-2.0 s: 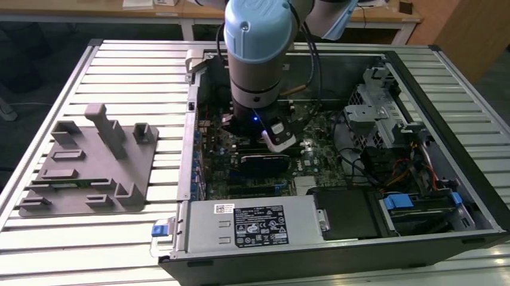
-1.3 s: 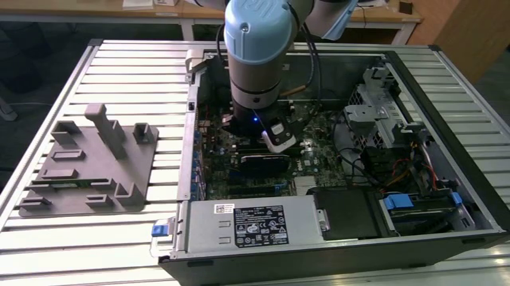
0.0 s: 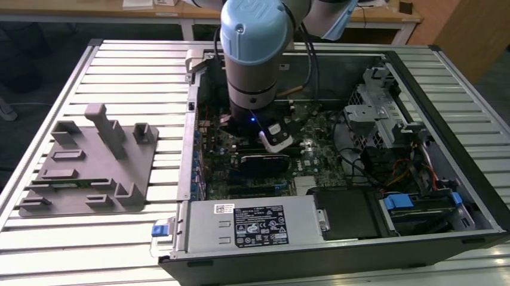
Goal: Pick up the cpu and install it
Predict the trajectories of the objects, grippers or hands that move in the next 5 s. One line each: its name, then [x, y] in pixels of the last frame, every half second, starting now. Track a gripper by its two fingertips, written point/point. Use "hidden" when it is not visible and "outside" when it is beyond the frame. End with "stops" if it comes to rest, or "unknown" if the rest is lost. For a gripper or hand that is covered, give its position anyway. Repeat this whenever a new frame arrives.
gripper: [251, 141]/[251, 141] [250, 141]/[250, 141] [250, 142]/[250, 142] [250, 142]/[250, 142] [250, 143]/[250, 143] [250, 141]/[250, 141] [250, 138]/[250, 138] [251, 133]/[250, 133] [251, 131]/[251, 131] [254, 132]/[254, 132] [259, 133]/[259, 133]

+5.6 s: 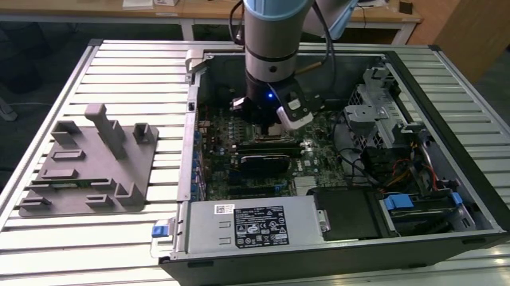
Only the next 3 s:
gripper: [264, 131]/[263, 131] [266, 129]/[266, 129] [270, 126]/[269, 126] [271, 124]/[271, 124] stops

